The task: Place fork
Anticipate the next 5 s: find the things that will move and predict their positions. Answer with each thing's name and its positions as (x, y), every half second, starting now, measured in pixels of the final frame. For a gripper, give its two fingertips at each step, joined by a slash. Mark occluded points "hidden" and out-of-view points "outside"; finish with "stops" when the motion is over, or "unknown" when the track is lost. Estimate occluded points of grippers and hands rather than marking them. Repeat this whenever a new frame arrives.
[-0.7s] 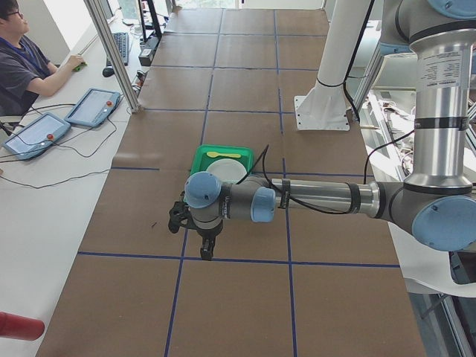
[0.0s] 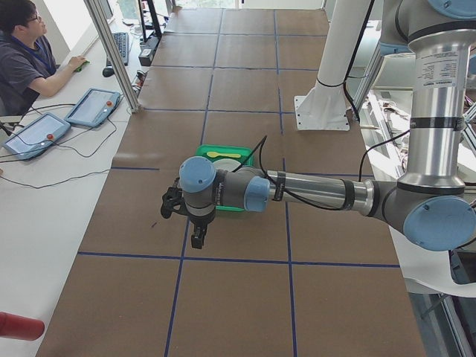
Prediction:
black robot gripper: (196, 248)/(198, 245) (198, 209)/(199, 206) (203, 182)/(203, 178) (210, 183)/(211, 179) (215, 185)/(216, 181) (214, 186)/(215, 182) (214, 186)/(215, 182) (215, 184)/(216, 181) (213, 183)/(213, 181) (210, 183)/(211, 180) (208, 185)/(209, 183)

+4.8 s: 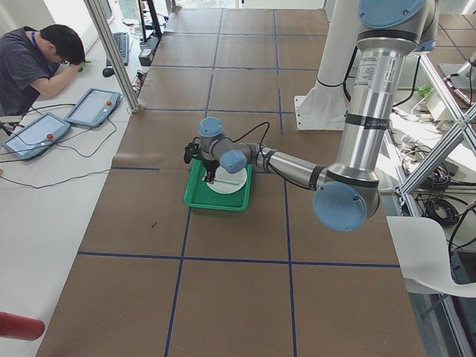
pale plastic fork: (221, 181) (220, 190) (219, 198) (219, 203) (219, 203) hidden hidden hidden hidden hidden hidden
black robot gripper: (209, 182)/(210, 180) (207, 190)/(207, 188) (204, 198)/(205, 195) (194, 206)/(195, 204) (173, 214)/(176, 213) (178, 233)/(181, 231) (191, 255)/(194, 251) (202, 272)/(203, 267) stops

